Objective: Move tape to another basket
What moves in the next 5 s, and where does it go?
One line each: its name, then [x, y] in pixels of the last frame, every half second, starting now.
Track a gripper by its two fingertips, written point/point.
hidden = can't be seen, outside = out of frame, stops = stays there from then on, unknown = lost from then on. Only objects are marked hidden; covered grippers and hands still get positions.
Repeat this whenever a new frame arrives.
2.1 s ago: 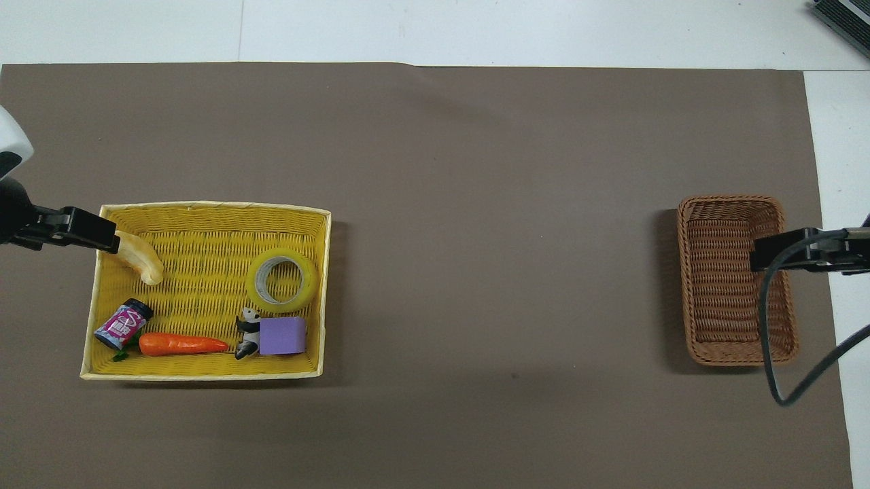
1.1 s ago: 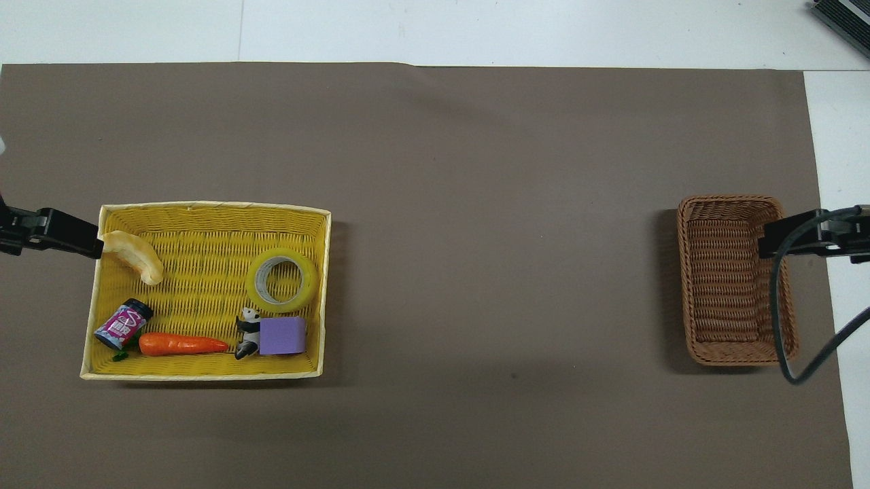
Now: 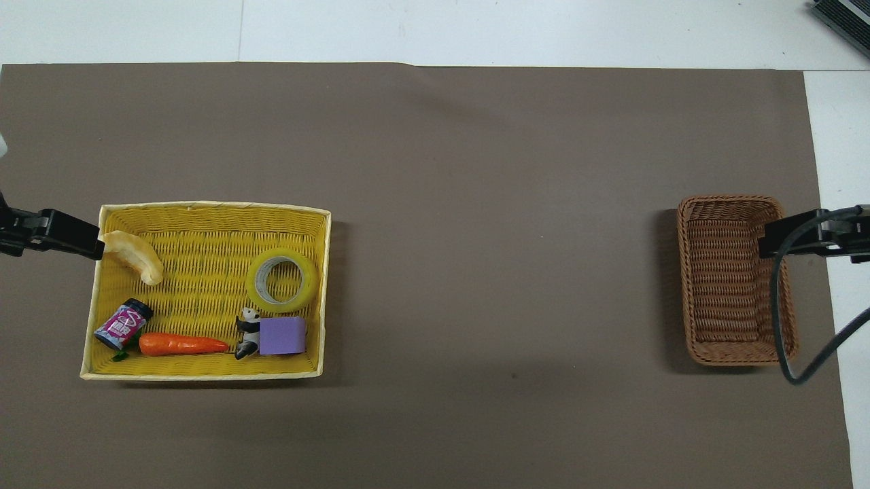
yellow tape roll: [283, 280] [283, 280] [283, 280] [283, 280] [282, 280] [280, 281] [276, 284] [270, 265] [256, 248] [302, 258] [389, 284]
robot's left gripper: [93, 248]/[16, 246] [128, 252]/[57, 248] [183, 255]/[120, 251] [242, 252]/[186, 252] [264, 267]/[214, 267] [263, 280]/[225, 280] [254, 280]/[243, 281] [241, 261]/[229, 262] [228, 250]/[215, 253] [293, 267]/[279, 270] [348, 292]/[332, 297]
robot's right gripper: [852, 252]/[766, 248] [852, 252]/[766, 248] [852, 252]/[766, 248] [851, 252]/[766, 248] [851, 252]/[766, 248] [851, 252]/[766, 248] [851, 252]/[766, 248] [854, 252]/[768, 248] [847, 246]/[765, 248] [747, 238]/[683, 233] [668, 255]/[619, 229]

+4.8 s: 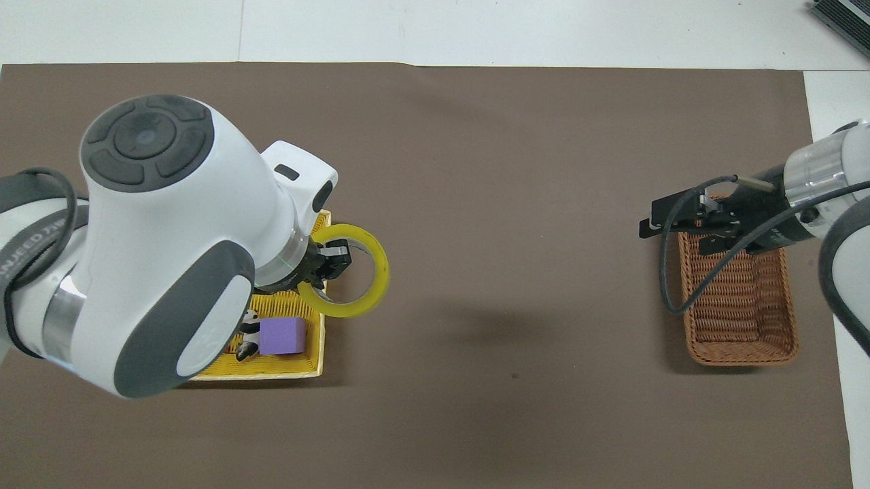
yellow tape roll: [341, 270] [442, 295] [530, 299] [565, 310] [595, 319] [602, 312] [609, 311] [612, 313] [613, 322] [618, 324] [623, 317]
robot's left gripper: [313, 278]/[298, 281] [406, 305]/[390, 309] [499, 305]/[484, 309] [532, 313]/[518, 318] [563, 324]/[548, 328] [575, 313]/[560, 317] [575, 313]/[560, 317] [584, 326]/[569, 331] [585, 333]/[567, 339] [591, 317]/[523, 342] [480, 250]/[420, 286]
robot's right gripper: [701, 246]/[645, 231] [647, 261]/[602, 227] [617, 290]/[574, 255] [633, 301]/[591, 264] [639, 312]/[598, 280] [654, 326]/[613, 296] [660, 333]/[619, 306] [651, 337]/[618, 317] [646, 347]/[621, 336] [645, 338]/[629, 331] [645, 337]/[630, 329]

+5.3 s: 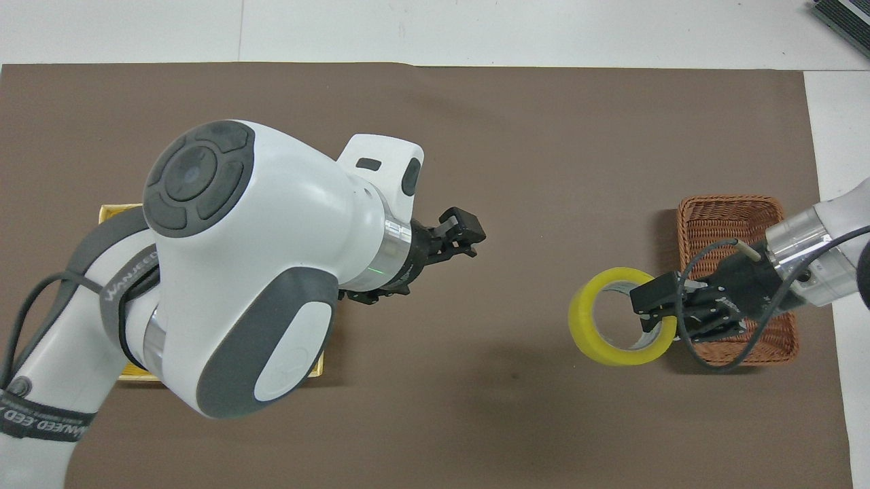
yellow tape roll: [623, 316] [685, 283] [693, 283] [787, 290] [806, 295] [802, 300] [758, 270] [744, 269] stops
robot's left gripper: [408, 231]/[347, 261] [277, 194]/[213, 208] [153, 202]/[85, 203] [78, 227]/[1, 227] [74, 242]/outside [67, 241]/outside [57, 241]/outside stops
robot's right gripper: [649, 325]/[634, 317] [721, 299]/[704, 292] [803, 297]/[785, 293] [833, 296]/[816, 294] [836, 297]/[819, 296] [832, 301]/[816, 301] [782, 276]/[767, 273] [764, 281]/[750, 277] [786, 279]/[744, 268] [820, 239]/[767, 233] [777, 251]/[711, 241]

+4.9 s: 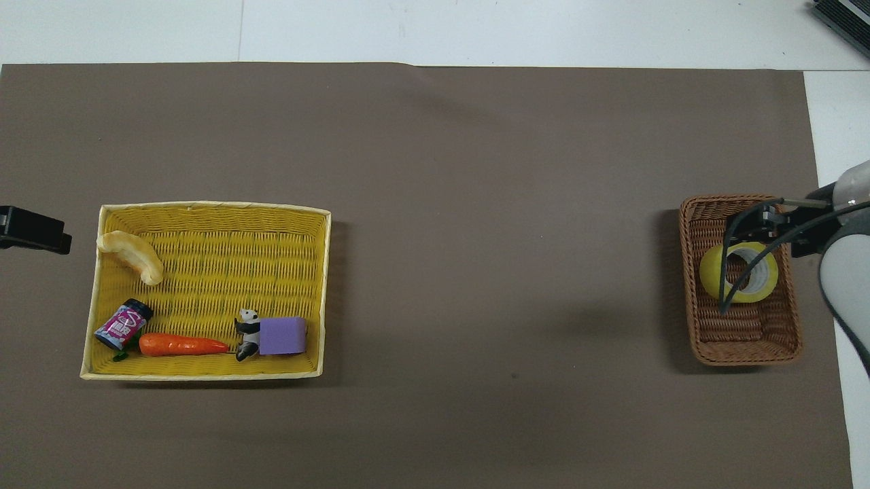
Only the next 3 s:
robot's right gripper: [792, 248]/[727, 239] [721, 259]/[653, 254] [787, 252]/[707, 243] [861, 266]/[775, 265] [867, 266]/[781, 264] outside/[793, 259] outside/[792, 260]

